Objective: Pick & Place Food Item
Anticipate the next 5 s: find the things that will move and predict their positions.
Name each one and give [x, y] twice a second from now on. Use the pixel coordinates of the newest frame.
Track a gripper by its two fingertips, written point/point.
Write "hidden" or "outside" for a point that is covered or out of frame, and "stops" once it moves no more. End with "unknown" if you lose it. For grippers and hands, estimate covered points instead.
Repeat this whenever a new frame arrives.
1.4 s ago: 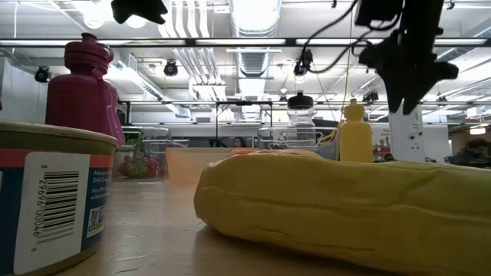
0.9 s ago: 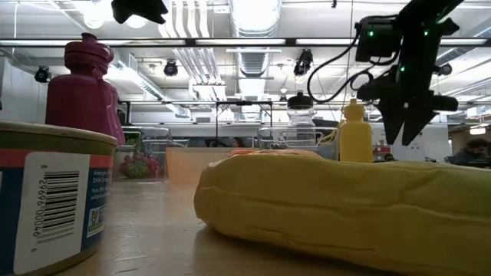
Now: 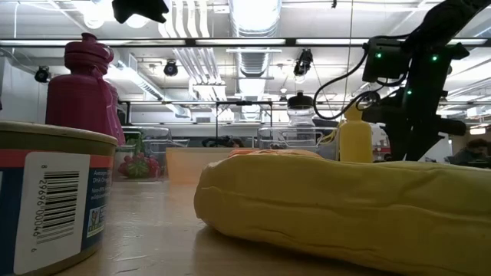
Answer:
dark grape bunch: [386, 171] hidden hidden hidden hidden hidden [378, 168] [372, 147] [349, 99] [314, 69] [275, 61]
robot's left gripper: [166, 22]/[168, 14] [167, 21]/[169, 13] [167, 21]/[169, 13] [167, 21]/[169, 13] [167, 21]/[169, 13] [167, 21]/[169, 13] [167, 21]/[169, 13] [167, 21]/[169, 13] [167, 21]/[169, 13] [192, 16]/[193, 7] [225, 24]/[228, 17]
robot's right gripper: [396, 166]/[407, 167] [396, 164]/[405, 165] [400, 164]/[402, 164] [395, 164]/[407, 165] [397, 170]/[409, 171] [401, 172]/[402, 172] [386, 158]/[387, 158] [379, 128]/[379, 128] [353, 77]/[353, 77] [322, 42]/[322, 42] [286, 42]/[286, 42]

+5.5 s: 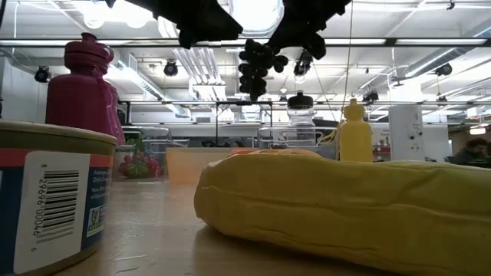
dark grape bunch: [259, 67] [250, 69] [249, 70] [248, 70] [247, 71] [216, 87] [184, 104] [166, 130] [162, 150] [160, 156] [159, 164]
robot's left gripper: [239, 36]/[243, 30] [242, 45]/[246, 39] [242, 46]/[246, 41] [243, 44]/[243, 44] [244, 42]/[244, 42] [231, 45]/[232, 45] [189, 71]/[189, 71] [167, 110]/[167, 110] [166, 130]/[166, 130] [162, 130]/[169, 130] [161, 124]/[173, 122]
robot's right gripper: [268, 48]/[268, 48] [260, 45]/[260, 45] [259, 44]/[259, 44] [259, 43]/[259, 43] [258, 40]/[260, 45] [263, 22]/[270, 36] [275, 1]/[281, 18] [273, 12]/[279, 27] stops

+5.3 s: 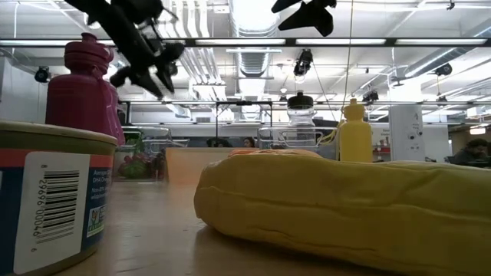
robot's left gripper: [164, 95]/[174, 91] [171, 52]/[176, 46] [181, 26]/[183, 19] [181, 26]/[183, 19] [181, 26]/[183, 19] stops
robot's right gripper: [274, 12]/[280, 28] [301, 14]/[304, 23] [364, 17]/[364, 17] outside outside outside outside [464, 177]/[464, 177] [370, 175]/[370, 175] [323, 167]/[323, 167] [356, 144]/[356, 144]

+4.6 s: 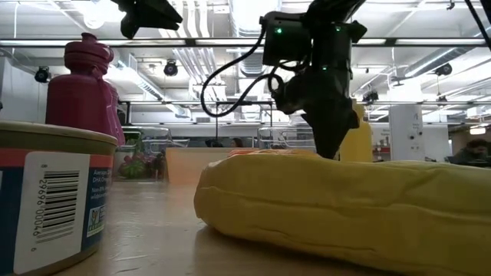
light blue tuna can: hidden hidden hidden hidden hidden hidden hidden hidden [337, 163] [350, 159] [357, 156]
robot's right gripper: [324, 163]/[324, 163] [361, 148]/[361, 148] [363, 165]/[363, 165] [353, 159]/[354, 159] [358, 165]/[358, 165] [359, 166]/[359, 166] [359, 166]/[360, 166] [360, 166]/[360, 166] [366, 168]/[366, 168] [377, 177]/[377, 177] [377, 187]/[377, 187]

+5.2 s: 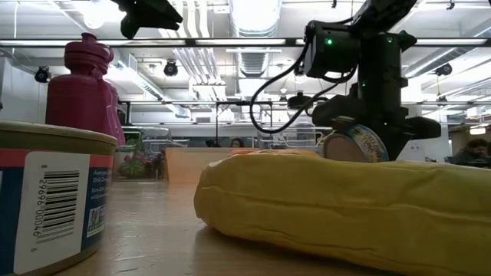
light blue tuna can: [355, 156] [351, 158] hidden hidden hidden hidden [357, 160] [345, 158] [340, 158] [335, 157] [330, 157]
robot's right gripper: [380, 189]/[380, 189] [391, 194]/[391, 194] [388, 191]/[389, 191] [368, 157]/[368, 157] [361, 168]/[361, 168] [357, 166]/[357, 166] [354, 174]/[354, 174] [343, 176]/[343, 176] [344, 185]/[344, 185] [347, 191]/[347, 191] [349, 185]/[349, 185]

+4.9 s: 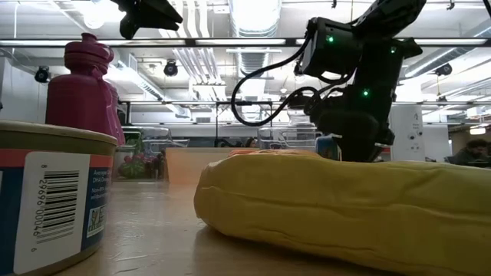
robot's right gripper: [347, 186]/[347, 186] [363, 157]/[364, 157] [354, 120]/[354, 120] [343, 115]/[345, 116] [336, 111]/[351, 120] [334, 109]/[354, 121] [325, 109]/[345, 121] [323, 118]/[345, 120] [303, 122]/[331, 123] [309, 134]/[349, 134] [308, 144]/[349, 145]

